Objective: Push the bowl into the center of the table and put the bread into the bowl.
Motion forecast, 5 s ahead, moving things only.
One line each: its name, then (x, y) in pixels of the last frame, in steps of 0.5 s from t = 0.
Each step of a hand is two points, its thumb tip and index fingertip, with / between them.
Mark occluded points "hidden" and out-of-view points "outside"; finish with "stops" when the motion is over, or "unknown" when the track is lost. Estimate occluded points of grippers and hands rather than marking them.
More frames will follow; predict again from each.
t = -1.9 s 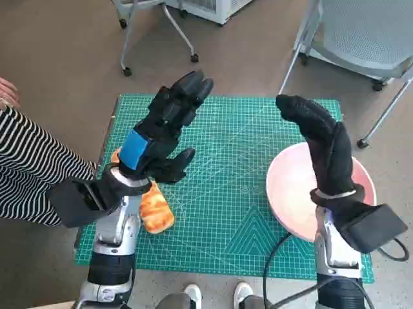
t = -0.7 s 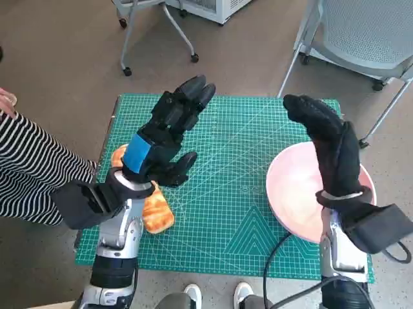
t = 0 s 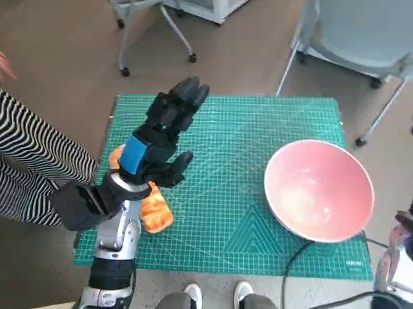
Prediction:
pink bowl: (320, 193) (320, 193) (320, 193) (319, 193) (314, 190) (295, 181) (276, 171) (256, 167) (241, 165) (237, 165) (237, 165)
left robot hand: (190, 154)/(196, 80) (189, 158)/(194, 84) (189, 158)/(194, 83) (185, 158)/(190, 83) (182, 157)/(186, 83) (180, 159)/(182, 84) (179, 160)/(178, 84) (176, 160)/(174, 83) (174, 160)/(172, 84) stops
right robot hand: outside outside outside outside (398, 166)/(367, 152) (375, 153)/(344, 142) (352, 141)/(322, 131) (331, 129)/(301, 120) (314, 122)/(284, 116) (308, 119)/(279, 113) (326, 109)/(294, 103)
human hand: (1, 79)/(15, 79) (4, 70)/(14, 69) (28, 65)/(37, 65) (38, 66)/(46, 65) (45, 69)/(52, 68) (37, 78)/(46, 79) (31, 87)/(40, 88) (28, 89)/(35, 89) (27, 89)/(35, 88) (25, 86)/(32, 84) (29, 87)/(35, 83)

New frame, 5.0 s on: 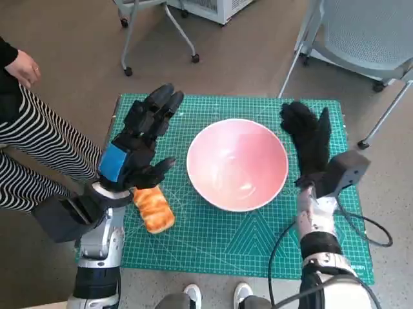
long bread roll: (153, 207) (153, 207) (153, 207) (153, 207) (153, 207) (153, 207) (153, 207) (153, 207) (153, 207) (158, 204) (162, 200)
left robot hand: (173, 160)/(171, 86) (177, 157)/(175, 84) (172, 154)/(177, 76) (156, 153)/(172, 76) (137, 162)/(158, 89) (114, 185)/(156, 127) (112, 214)/(166, 178) (120, 221)/(174, 192) (133, 225)/(184, 202) (147, 226)/(192, 204) (156, 223)/(194, 205)
right robot hand: (326, 109)/(294, 103) (341, 98)/(294, 81) (325, 110)/(263, 86) (325, 112)/(259, 87) (328, 111)/(263, 86) (332, 111)/(266, 87) (333, 111)/(268, 87) (332, 115)/(268, 91) (334, 117)/(270, 93) (336, 119)/(272, 95) (337, 120)/(273, 96)

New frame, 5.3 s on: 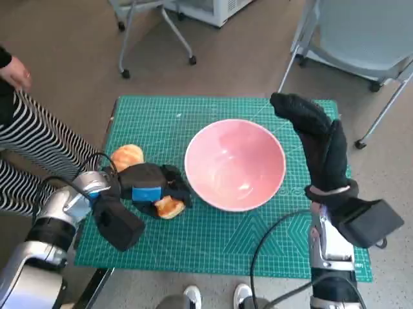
long bread roll: (164, 196) (143, 184) (141, 167) (168, 146) (217, 140) (229, 139) (228, 150) (238, 173) stops
left robot hand: (157, 216)/(189, 205) (134, 210)/(170, 196) (131, 198)/(175, 182) (153, 175)/(207, 164) (208, 174)/(254, 161) (220, 169)/(263, 156) (222, 177)/(258, 165) (219, 177)/(270, 154) (186, 166)/(239, 126) (146, 153)/(196, 95) (114, 163)/(154, 103)
right robot hand: (337, 121)/(273, 97) (340, 120)/(276, 96) (344, 122)/(279, 97) (348, 123)/(281, 98) (350, 124)/(283, 98) (358, 126)/(290, 97) (365, 127)/(296, 97) (366, 128)/(296, 98) stops
human hand: (19, 89)/(27, 91) (21, 85)/(28, 86) (26, 86)/(33, 88) (28, 84)/(36, 88) (21, 82)/(33, 85) (22, 80)/(32, 84) (18, 79)/(30, 86) (14, 86)/(30, 90) (16, 88)/(30, 90) (19, 89)/(30, 89) (31, 78)/(41, 80)

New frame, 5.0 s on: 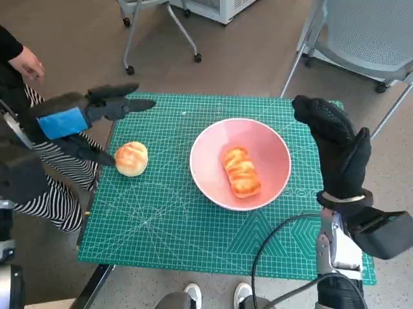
round bread bun: (128, 161) (128, 161) (128, 161) (128, 161) (128, 161) (128, 160) (137, 138) (156, 105) (210, 122) (235, 145) (228, 168)
left robot hand: (114, 163)/(154, 103) (114, 171)/(151, 116) (117, 181)/(152, 131) (125, 183)/(156, 140) (131, 185)/(159, 147) (129, 181)/(155, 158) (137, 158)/(160, 143) (155, 127)/(177, 116) (203, 146)/(228, 140) (228, 166)/(255, 163) (224, 177)/(260, 164)
right robot hand: (365, 129)/(295, 100) (363, 129)/(293, 102) (359, 129)/(290, 102) (362, 130)/(292, 103) (365, 131)/(294, 104) (366, 131)/(295, 103) (367, 132)/(296, 104) (368, 131)/(296, 104) (369, 130)/(297, 103) (374, 133)/(302, 104) (375, 136)/(303, 107)
human hand: (31, 78)/(41, 80) (27, 76)/(36, 79) (21, 75)/(30, 77) (21, 80)/(28, 83) (20, 85)/(28, 89) (20, 85)/(28, 89) (22, 84)/(30, 87) (25, 80)/(34, 83) (20, 84)/(29, 87) stops

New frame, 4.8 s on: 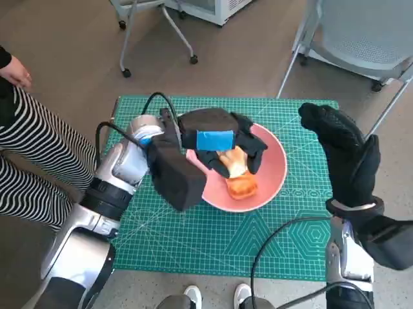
round bread bun: (233, 158) (221, 183) stops
left robot hand: (228, 176)/(253, 172) (219, 180)/(270, 152) (211, 174)/(266, 133) (203, 151)/(240, 81) (196, 125)/(206, 36) (190, 128)/(201, 42) (192, 124)/(202, 37) (193, 126)/(204, 39) (195, 124)/(207, 39) (193, 122)/(208, 38) (192, 121)/(206, 39)
right robot hand: (374, 136)/(302, 108) (377, 136)/(304, 106) (379, 136)/(306, 105) (385, 127)/(309, 96) (390, 108)/(310, 77) (397, 99)/(314, 68) (398, 97)/(316, 67) (398, 97)/(317, 67) (397, 97)/(317, 67) (390, 94)/(313, 67) (366, 90)/(299, 68)
human hand: (19, 86)/(28, 91) (22, 82)/(30, 86) (20, 82)/(29, 87) (22, 79)/(33, 84) (25, 75)/(38, 80) (25, 75)/(38, 79) (24, 75)/(35, 80) (24, 74)/(37, 81) (19, 103)/(30, 110) (5, 127)/(16, 133) (10, 131)/(22, 137)

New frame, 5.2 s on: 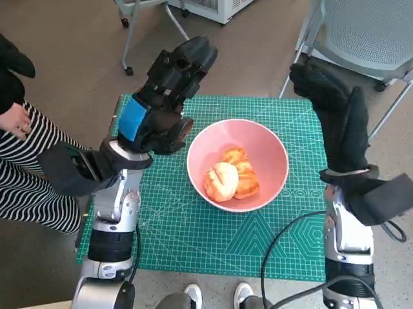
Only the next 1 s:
left robot hand: (191, 121)/(205, 39) (186, 125)/(200, 43) (181, 129)/(195, 48)
right robot hand: (357, 89)/(293, 69) (347, 87)/(287, 70) (338, 86)/(280, 70)
human hand: (12, 132)/(24, 138) (15, 126)/(27, 132) (19, 119)/(31, 125)

